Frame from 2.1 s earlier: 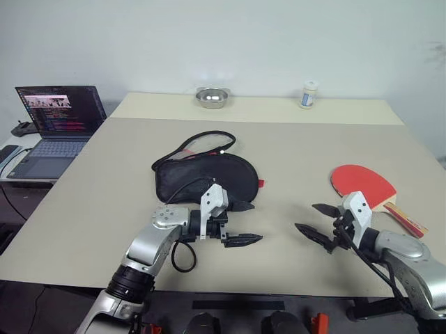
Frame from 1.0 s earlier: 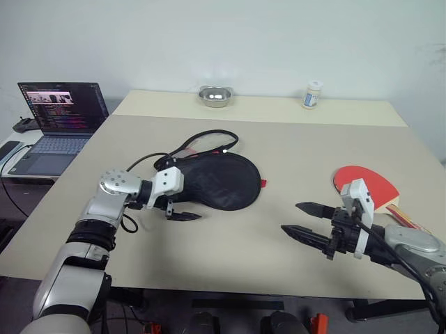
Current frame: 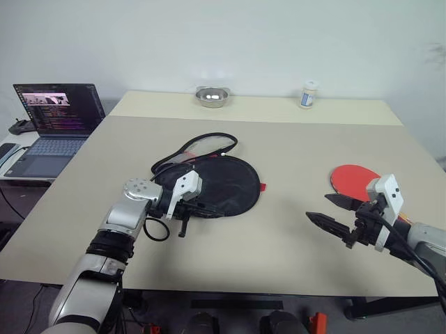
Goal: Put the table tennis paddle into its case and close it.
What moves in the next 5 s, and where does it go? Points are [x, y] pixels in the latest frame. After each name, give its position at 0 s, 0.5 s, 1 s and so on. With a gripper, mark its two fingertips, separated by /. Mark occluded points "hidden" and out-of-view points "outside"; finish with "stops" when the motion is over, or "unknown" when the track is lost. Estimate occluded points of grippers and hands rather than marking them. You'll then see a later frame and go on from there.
black and red paddle case: [207, 178] [207, 178] [206, 179] [205, 179] [208, 178] [229, 176] [245, 175] [245, 177] [245, 177] [247, 180] [242, 180]
left gripper: [222, 209]/[225, 214] [210, 202]/[212, 219] [206, 200]/[207, 219] [206, 205]/[207, 215] [214, 204]/[215, 209] [258, 192]/[258, 196] [289, 178]/[292, 184] [273, 160]/[286, 175] [235, 160]/[242, 181] [220, 181]/[219, 210] [222, 183]/[220, 212]
right gripper: [324, 196]/[305, 213] [325, 197]/[306, 213] [317, 197]/[300, 219] [305, 198]/[292, 229] [301, 198]/[289, 232] [307, 192]/[294, 224] [314, 185]/[300, 215] [324, 175]/[305, 199] [316, 179]/[293, 197] [299, 186]/[276, 205] [282, 195]/[273, 203]

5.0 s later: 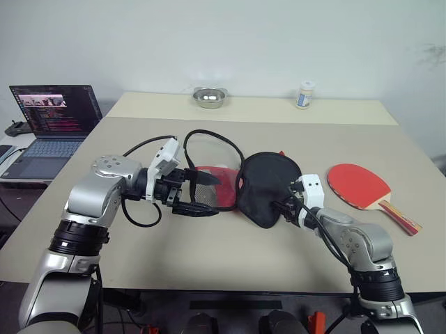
black and red paddle case: [242, 180] [259, 177] [263, 191] [268, 198] stops
red table tennis paddle: [367, 191] [367, 191] [366, 191] [366, 191] [367, 191] [363, 188] [360, 188] [356, 160] [300, 162] [293, 175] [290, 181]
blue and white plush zipper charm: [220, 174] [227, 180] [225, 181] stops
left gripper: [222, 183]/[220, 212] [225, 187]/[222, 217] [228, 188]/[224, 218] [230, 187]/[227, 218] [237, 186]/[233, 217] [251, 185]/[245, 217] [247, 183]/[242, 215] [240, 179]/[236, 209] [228, 173]/[227, 201] stops
right gripper: [282, 195]/[273, 203] [293, 190]/[291, 196] [308, 194]/[306, 198] [326, 194]/[319, 198] [371, 184]/[348, 192] [385, 204]/[372, 210] [376, 203]/[369, 207] [370, 180]/[364, 183] [308, 184]/[302, 188] [302, 197]/[297, 202] [301, 200]/[293, 206]

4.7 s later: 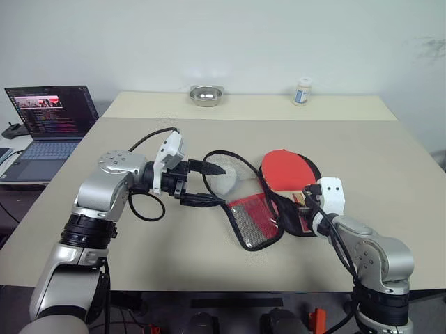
black and red paddle case: [266, 198] [266, 198] [266, 198] [266, 198] [281, 193] [296, 193] [296, 194] [293, 193] [288, 193] [282, 196] [268, 210]
red table tennis paddle: [291, 180] [290, 182] [290, 184] [291, 184] [294, 185] [296, 186] [295, 186] [291, 185] [287, 185] [281, 188] [267, 200]
blue and white plush zipper charm: [223, 180] [223, 180] [223, 180] [223, 180] [227, 180] [229, 181] [228, 181] [224, 180] [220, 181] [215, 182] [207, 183]
left gripper: [226, 173]/[226, 202] [227, 171]/[227, 201] [212, 182]/[214, 210] [208, 196]/[209, 211] [252, 191]/[252, 196] [283, 180]/[283, 183] [263, 182]/[263, 184] [240, 184]/[240, 186] [239, 180]/[239, 183] [232, 185]/[232, 188] [224, 200]/[224, 204]
right gripper: [300, 202]/[295, 207] [303, 199]/[292, 205] [301, 188]/[280, 201] [305, 180]/[284, 204] [316, 186]/[302, 216] [331, 188]/[315, 213] [337, 190]/[316, 204] [333, 194]/[312, 201] [319, 196]/[305, 201] [298, 202]/[294, 205] [284, 217]/[280, 221]

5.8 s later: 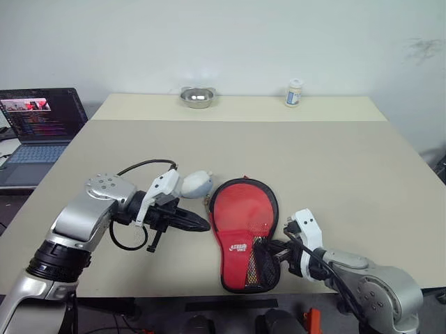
blue and white plush zipper charm: [194, 185] [197, 185] [196, 185] [195, 185] [195, 185] [196, 185] [202, 184] [208, 182] [226, 168] [269, 161] [307, 173]
left gripper: [210, 225]/[210, 228] [215, 219]/[214, 223] [219, 220]/[218, 223] [212, 208]/[213, 216] [194, 177]/[202, 201] [192, 170]/[204, 188] [200, 177]/[212, 194] [209, 180]/[214, 186] [227, 166]/[232, 172] [268, 157]/[272, 163] [306, 171]/[309, 178]
right gripper: [262, 242]/[258, 248] [264, 246]/[260, 251] [283, 232]/[265, 254] [256, 199]/[241, 224] [243, 205]/[229, 229] [247, 199]/[230, 220] [250, 197]/[233, 218] [250, 198]/[233, 219] [247, 204]/[230, 226] [248, 207]/[231, 230] [249, 208]/[233, 230]

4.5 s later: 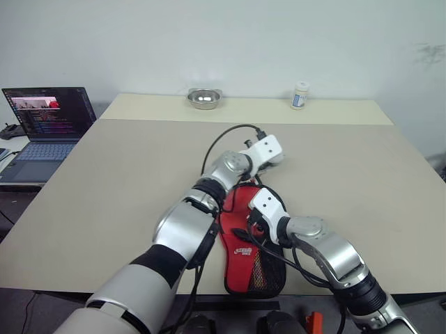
black and red paddle case: [252, 239] [252, 239] [251, 238] [251, 238] [251, 238] [251, 237] [254, 237] [257, 238] [260, 239] [267, 242] [278, 248]
red table tennis paddle: [251, 224] [251, 224] [250, 224] [249, 224] [250, 224] [251, 223] [254, 223] [256, 224] [260, 225] [267, 229] [278, 235]
blue and white plush zipper charm: [269, 161] [307, 173] [305, 178] [301, 178] [302, 177] [301, 178] [303, 178] [306, 178] [316, 183] [335, 220] [349, 262]
left gripper: [268, 157]/[272, 163] [306, 171]/[309, 178] [303, 162]/[311, 178] [278, 145]/[289, 160] [254, 156]/[262, 176] [258, 199]/[262, 221] [257, 197]/[262, 219] [259, 197]/[264, 220] [263, 198]/[268, 219] [269, 201]/[275, 223] [280, 206]/[287, 228]
right gripper: [248, 207]/[231, 230] [249, 208]/[233, 230] [248, 207]/[231, 230] [254, 200]/[236, 224] [283, 184]/[263, 207] [311, 168]/[290, 187] [302, 165]/[286, 176] [298, 173]/[288, 181] [310, 177]/[304, 183] [333, 213]/[327, 218] [350, 253]/[344, 259]

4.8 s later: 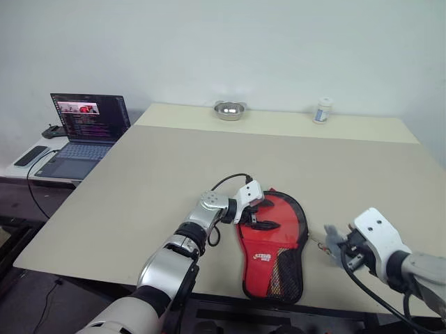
black and red paddle case: [273, 245] [286, 253] [289, 256] [289, 257] [288, 257] [288, 257] [291, 259] [294, 262] [295, 262] [295, 262] [292, 260]
red table tennis paddle: [273, 232] [286, 239] [289, 242] [289, 243] [288, 243] [288, 244] [291, 246] [294, 248] [295, 248] [295, 248] [292, 246]
blue and white plush zipper charm: [343, 248] [359, 283] [359, 287] [354, 283] [346, 278] [345, 277] [346, 289] [347, 303] [345, 327] hidden hidden
left gripper: [275, 204]/[281, 225] [289, 209]/[295, 232] [292, 212]/[298, 235] [293, 213]/[298, 236] [294, 217]/[298, 240] [295, 220]/[298, 243] [299, 222]/[302, 246] [304, 224]/[308, 249] [306, 225]/[309, 250] [306, 224]/[309, 249] [303, 221]/[306, 246]
right gripper: [344, 240]/[337, 246] [360, 273]/[353, 278] [359, 278]/[352, 283] [363, 271]/[347, 282] [355, 262]/[335, 276] [347, 266]/[337, 273] [347, 283]/[340, 289] [349, 302]/[342, 309] [357, 328]/[350, 330] [362, 321]/[351, 333] [358, 238]/[337, 259]

